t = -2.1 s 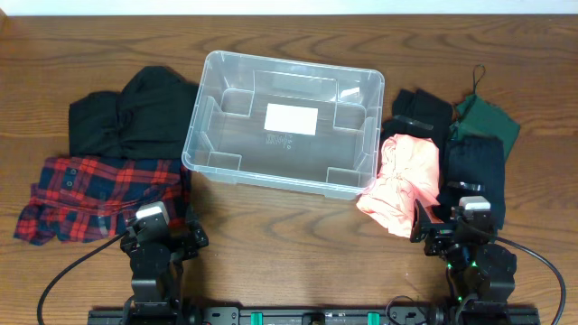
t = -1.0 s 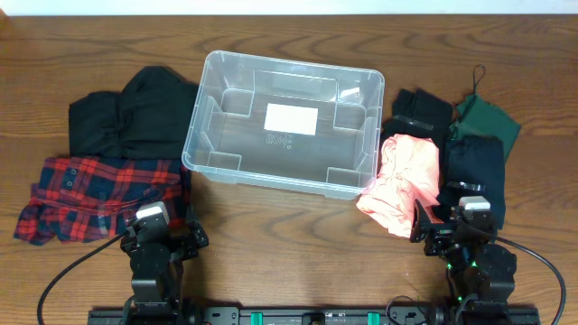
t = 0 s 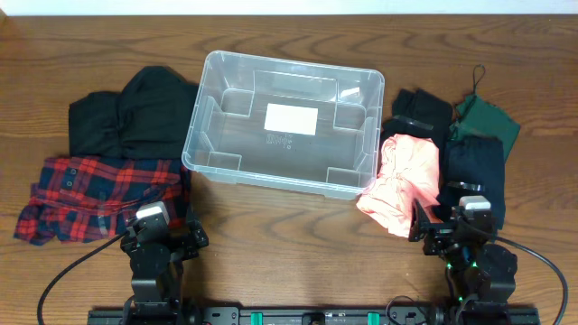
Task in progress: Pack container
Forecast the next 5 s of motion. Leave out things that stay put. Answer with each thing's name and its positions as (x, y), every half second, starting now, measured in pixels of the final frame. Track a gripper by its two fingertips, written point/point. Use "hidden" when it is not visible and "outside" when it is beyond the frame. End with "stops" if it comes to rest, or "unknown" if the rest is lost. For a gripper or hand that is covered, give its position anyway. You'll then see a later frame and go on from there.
folded navy garment: (472, 188) (472, 188) (472, 188) (472, 188) (472, 188) (472, 183) (436, 151) (347, 85) (277, 86) (253, 111) (249, 122)
right gripper: (415, 200)/(441, 203) (448, 183)/(471, 178) (480, 166)/(501, 153) (512, 149)/(531, 127) (487, 166)/(506, 147) (475, 175)/(485, 162) (444, 149)/(446, 142) (356, 92)/(359, 83) (284, 88)/(286, 81) (256, 101)/(259, 93) (289, 104)/(286, 90)

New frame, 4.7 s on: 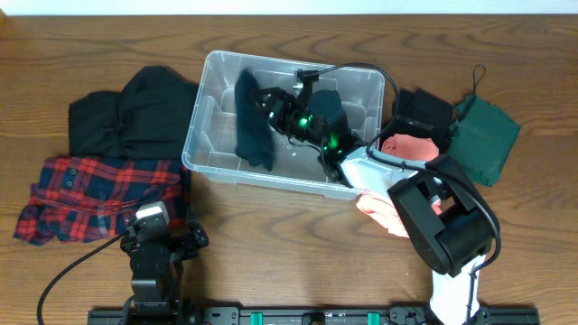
folded navy garment: (254, 120) (246, 124) (240, 126) stops
green cloth with loop: (483, 139) (483, 139) (483, 139) (482, 139) (481, 139) (481, 139) (430, 100) (353, 81) (280, 102) (279, 126) (287, 130)
right gripper: (254, 101)/(257, 91) (312, 106)/(305, 89) (370, 113)/(357, 91) (430, 131)/(431, 112) (490, 149)/(506, 134) (487, 153)/(490, 147) (437, 115)/(439, 109) (360, 93)/(362, 86) (285, 103)/(288, 95) (291, 121)/(292, 108) (360, 124)/(359, 106)

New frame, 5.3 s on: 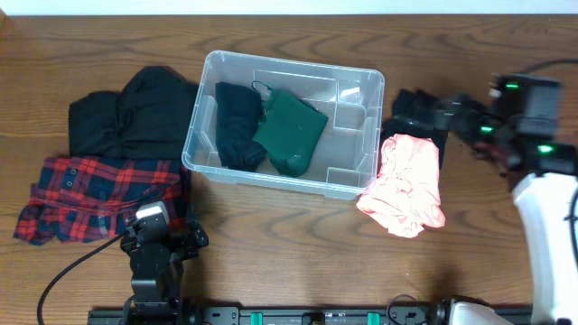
pink garment: (404, 186) (404, 186) (404, 186) (408, 166) (416, 134) (333, 115) (305, 138) (324, 144) stops
right gripper: (432, 123)/(435, 105) (434, 147)/(452, 133) (415, 155)/(430, 137) (411, 148)/(421, 134) (418, 132)/(421, 125) (343, 118)/(346, 112) (307, 132)/(310, 124) (342, 128)/(349, 116) (433, 133)/(447, 112) (441, 136)/(455, 117) (420, 137)/(428, 123)

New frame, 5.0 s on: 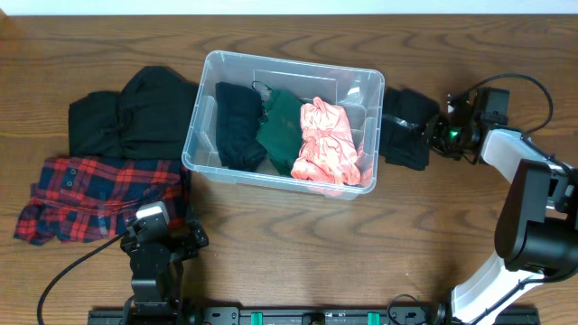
small black taped garment: (408, 128) (368, 118) (294, 93) (257, 113) (250, 122) stops
left gripper: (191, 208)/(159, 193) (191, 208)/(159, 193) (191, 208)/(159, 193) (191, 208)/(159, 193) (191, 208)/(159, 193) (191, 208)/(159, 193) (191, 208)/(159, 193) (191, 208)/(159, 193) (191, 208)/(159, 193) (185, 200)/(157, 188) (169, 181)/(150, 179)
right gripper: (421, 137)/(429, 122) (380, 125)/(384, 118) (308, 104)/(311, 97) (269, 120)/(272, 112) (260, 134)/(264, 125) (257, 142)/(262, 131) (268, 148)/(274, 134) (367, 134)/(369, 113) (467, 119)/(464, 93) (472, 120)/(471, 94) (472, 121)/(471, 95)

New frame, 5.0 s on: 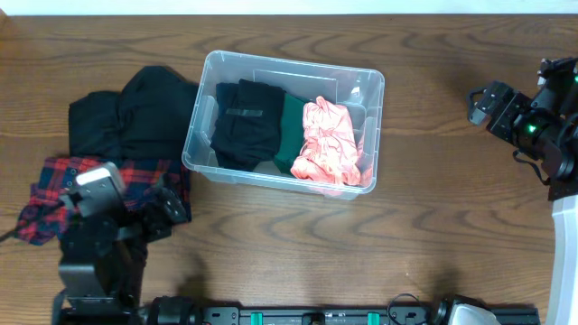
red plaid shirt: (107, 199) (107, 199) (107, 199) (108, 197) (109, 195) (110, 194) (95, 181) (121, 144) (215, 89) (302, 91) (299, 107)
left gripper: (168, 180)/(150, 179) (121, 186)/(105, 176) (97, 180)/(78, 165) (88, 183)/(72, 169) (82, 188)/(72, 177) (76, 194)/(71, 185) (60, 184)/(56, 176) (89, 148)/(85, 140) (189, 91)/(185, 83) (288, 81)/(283, 73) (275, 97)/(268, 84)

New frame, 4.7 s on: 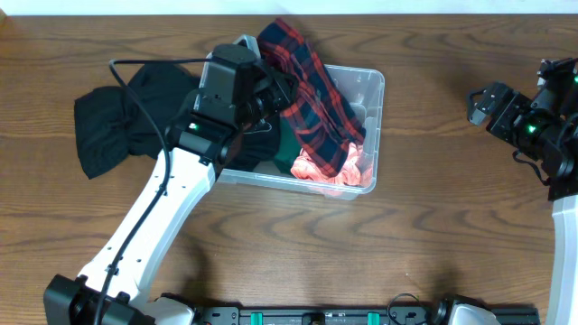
red plaid shirt: (308, 97) (292, 113) (281, 125) (283, 128) (279, 125) stops
large black garment: (139, 118) (139, 118) (139, 118) (139, 118) (139, 118) (139, 118) (139, 118) (139, 118) (142, 113) (132, 108) (108, 96)
left gripper: (298, 87)/(293, 79) (260, 104)/(252, 87) (234, 120)/(226, 97) (246, 130)/(242, 106) (202, 120)/(192, 95) (92, 133)/(71, 116) (70, 150)/(47, 139) (90, 146)/(82, 138) (101, 144)/(97, 137) (98, 134)/(93, 127) (91, 92)/(86, 81)

